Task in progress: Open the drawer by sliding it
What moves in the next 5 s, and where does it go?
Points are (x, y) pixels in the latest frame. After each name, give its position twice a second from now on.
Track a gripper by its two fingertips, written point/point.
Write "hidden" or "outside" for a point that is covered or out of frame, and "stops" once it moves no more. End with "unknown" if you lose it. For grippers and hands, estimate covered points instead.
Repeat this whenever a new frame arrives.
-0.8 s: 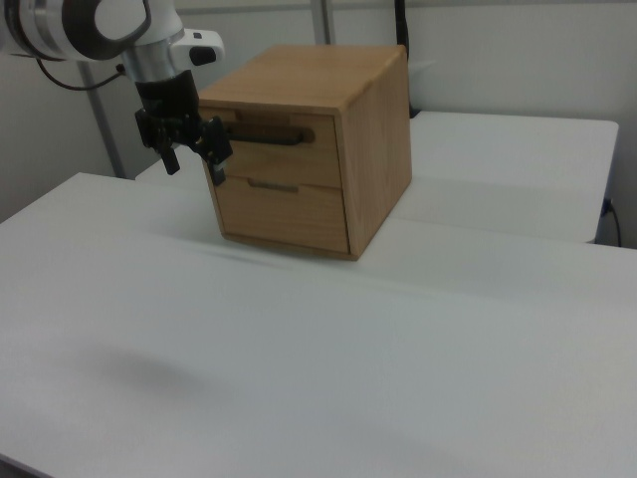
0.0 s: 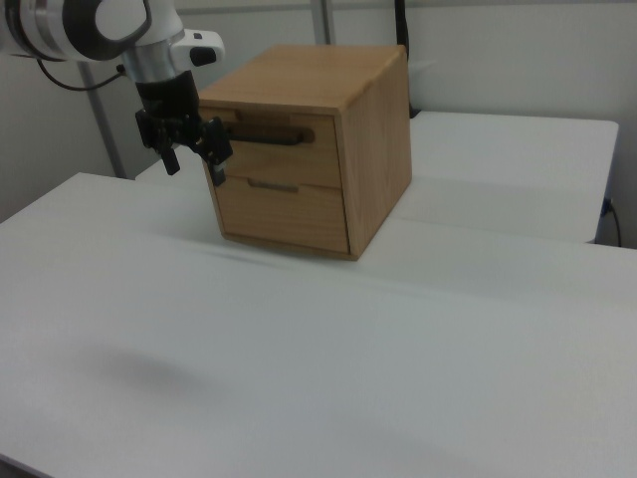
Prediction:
wooden drawer with black handle: (270, 146) (270, 146) (270, 146) (270, 146) (270, 146) (268, 149) (267, 152) (261, 158) (252, 170) (243, 178) (236, 185)
gripper: (220, 183)/(178, 173) (222, 189)/(182, 178) (226, 171)/(217, 140) (243, 147)/(243, 127) (258, 153)/(259, 134) (273, 154)/(275, 138) (274, 148)/(275, 140) (260, 163)/(260, 156) (245, 180)/(245, 173) (237, 197)/(236, 190) (227, 208)/(227, 202)

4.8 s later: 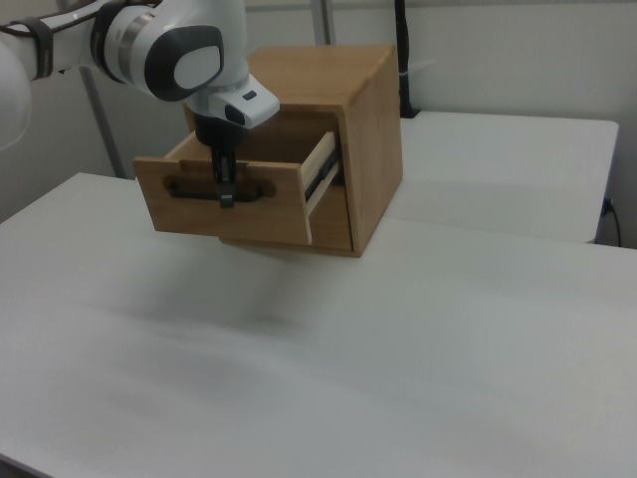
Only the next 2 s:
gripper: (229, 206)/(229, 199) (221, 216)/(218, 203) (228, 214)/(216, 184) (222, 195)/(202, 167) (226, 188)/(186, 176)

